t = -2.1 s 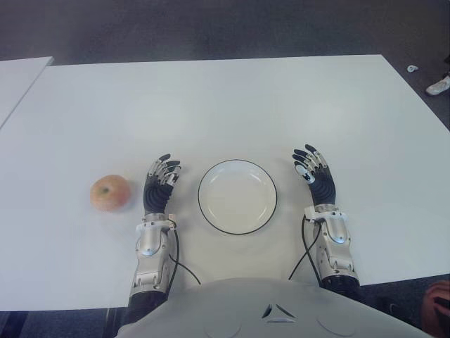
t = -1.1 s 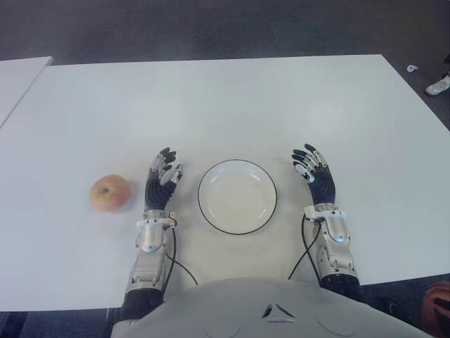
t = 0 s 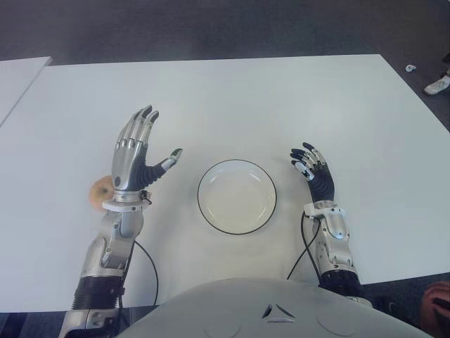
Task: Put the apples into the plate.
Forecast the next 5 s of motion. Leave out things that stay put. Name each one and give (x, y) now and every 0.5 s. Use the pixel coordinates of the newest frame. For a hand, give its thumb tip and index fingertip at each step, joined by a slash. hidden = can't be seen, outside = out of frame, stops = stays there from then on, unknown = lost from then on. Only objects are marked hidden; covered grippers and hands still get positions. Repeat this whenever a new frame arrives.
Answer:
left robot hand: (181, 149)/(158, 111) (178, 151)/(153, 110) (166, 157)/(141, 117) (149, 173)/(123, 135) (141, 185)/(114, 152) (142, 196)/(115, 162) (150, 200)/(124, 166) (160, 197)/(137, 166) (164, 194)/(142, 165) (163, 188)/(141, 160) (162, 183)/(140, 156)
right robot hand: (295, 163)/(290, 154) (296, 162)/(290, 154) (296, 162)/(291, 154) (298, 162)/(293, 154) (299, 163)/(294, 155) (302, 162)/(297, 154) (304, 161)/(299, 153) (305, 162)/(300, 154) (309, 164)/(302, 155) (312, 165)/(305, 157) (315, 166)/(307, 158)

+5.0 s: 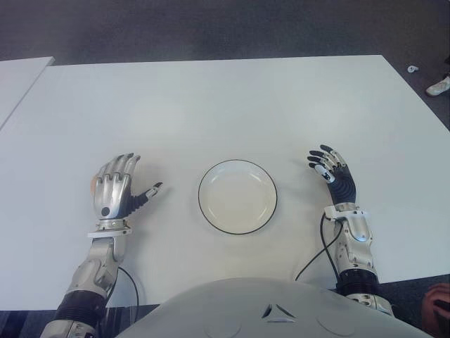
red-yellow apple: (110, 187) (109, 186) (110, 186) (111, 186) (108, 186) (102, 183) (98, 179) (97, 176) (97, 174) stops
left robot hand: (162, 183)/(140, 156) (158, 182)/(136, 156) (156, 182)/(133, 158) (151, 184)/(129, 160) (142, 185)/(119, 163) (134, 183)/(109, 161) (129, 179)/(105, 158) (128, 175)/(104, 157) (127, 171)/(102, 156) stops
right robot hand: (315, 165)/(307, 158) (319, 168)/(311, 159) (319, 168)/(311, 160) (320, 169)/(312, 160) (320, 170)/(313, 161) (323, 171)/(316, 161) (328, 172)/(320, 162) (334, 173)/(324, 163) (340, 174)/(328, 164) stops

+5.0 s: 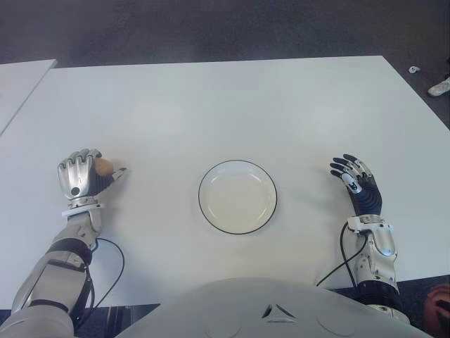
red-yellow apple: (96, 172) (97, 171) (122, 169) (144, 152) (159, 151) (193, 151) (227, 151) (244, 154) (249, 161) (245, 168) (245, 175)
left robot hand: (126, 168)/(101, 155) (128, 168)/(103, 155) (154, 169)/(131, 151) (177, 158)/(155, 133) (191, 161)/(173, 132) (221, 167)/(211, 135) (252, 173)/(249, 137) (267, 179)/(267, 142) (271, 185)/(272, 149) (266, 191)/(266, 156) (267, 198)/(266, 163)
right robot hand: (342, 175)/(330, 165) (342, 173)/(330, 163) (342, 172)/(330, 163) (340, 172)/(329, 162) (340, 172)/(328, 161) (334, 172)/(324, 161) (328, 171)/(319, 160) (323, 172)/(315, 160) (317, 172)/(310, 160) stops

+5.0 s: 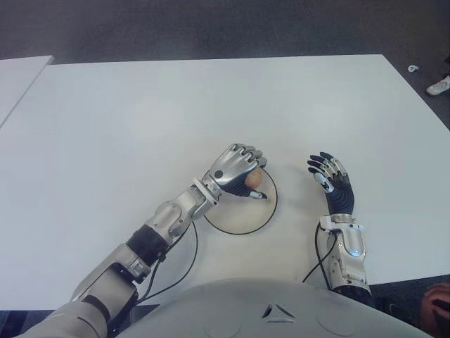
red-yellow apple: (245, 175) (243, 181) (242, 183) (243, 183) (243, 185) (242, 191) (241, 196) stops
left robot hand: (267, 198)/(266, 163) (266, 203)/(263, 169) (266, 204)/(262, 170) (267, 203)/(261, 170) (268, 205)/(262, 171) (269, 211)/(267, 170) (268, 208)/(267, 163) (266, 207)/(266, 157) (260, 203)/(264, 152) (245, 179)/(241, 137) (227, 149)/(215, 120)

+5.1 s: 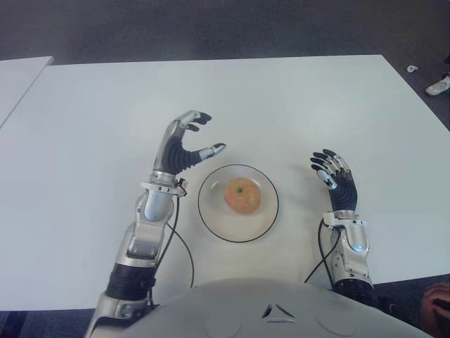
left robot hand: (225, 145)/(211, 118) (210, 141)/(195, 125) (201, 146)/(188, 136) (199, 152)/(186, 144) (198, 158)/(186, 151) (198, 160)/(187, 154) (200, 162)/(189, 157) (202, 164)/(192, 159) stops
right robot hand: (318, 171)/(310, 159) (318, 171)/(311, 159) (319, 170)/(312, 158) (320, 170)/(313, 158) (322, 170)/(314, 159) (326, 171)/(317, 160) (330, 171)/(320, 161) (334, 172)/(324, 162) (338, 173)/(326, 162) (340, 173)/(328, 163) (342, 172)/(330, 162)

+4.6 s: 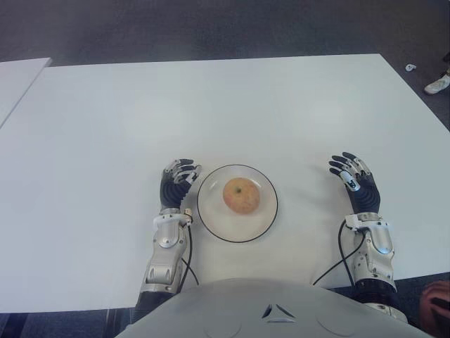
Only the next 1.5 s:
right robot hand: (341, 173)/(329, 163) (343, 171)/(331, 162) (339, 169)/(326, 160) (326, 165)/(314, 156)

